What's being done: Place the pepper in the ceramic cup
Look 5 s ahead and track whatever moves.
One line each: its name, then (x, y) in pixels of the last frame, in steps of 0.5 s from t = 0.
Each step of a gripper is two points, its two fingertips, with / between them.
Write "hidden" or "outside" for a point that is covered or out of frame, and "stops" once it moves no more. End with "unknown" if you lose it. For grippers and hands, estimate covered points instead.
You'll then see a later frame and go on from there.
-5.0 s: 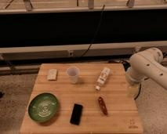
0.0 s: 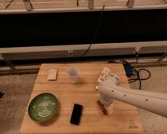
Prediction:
robot's right gripper: (109, 113)/(96, 99) (109, 114)/(96, 100) (109, 115)/(96, 101) (109, 116)/(96, 102) (109, 117)/(95, 103) (109, 117)/(95, 104) (108, 117)/(96, 105) (108, 117)/(96, 105) (108, 118)/(95, 105) (107, 117)/(96, 106) (106, 116)/(97, 107)

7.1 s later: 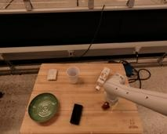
dark red pepper: (109, 103) (109, 104) (109, 102) (108, 99) (107, 95) (105, 92) (102, 87) (99, 83) (95, 78) (90, 74) (86, 72)
robot's right gripper: (112, 110)/(105, 102) (109, 105)/(108, 105) (109, 103)/(108, 102) (108, 101)/(108, 100) (107, 97)/(106, 96) (105, 93)/(104, 92) (102, 89)/(101, 88) (99, 85)/(98, 84) (94, 80)/(93, 79) (90, 75)/(90, 75) (85, 73)/(85, 73)

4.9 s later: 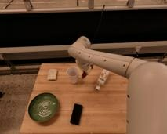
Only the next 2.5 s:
dark red pepper: (86, 72) (84, 71) (82, 70) (81, 69) (80, 69) (80, 69)
robot's right gripper: (86, 73)/(85, 73) (83, 72)/(82, 71) (82, 71)/(81, 71) (80, 71)/(80, 70) (79, 70)/(79, 70) (79, 71)/(78, 70)

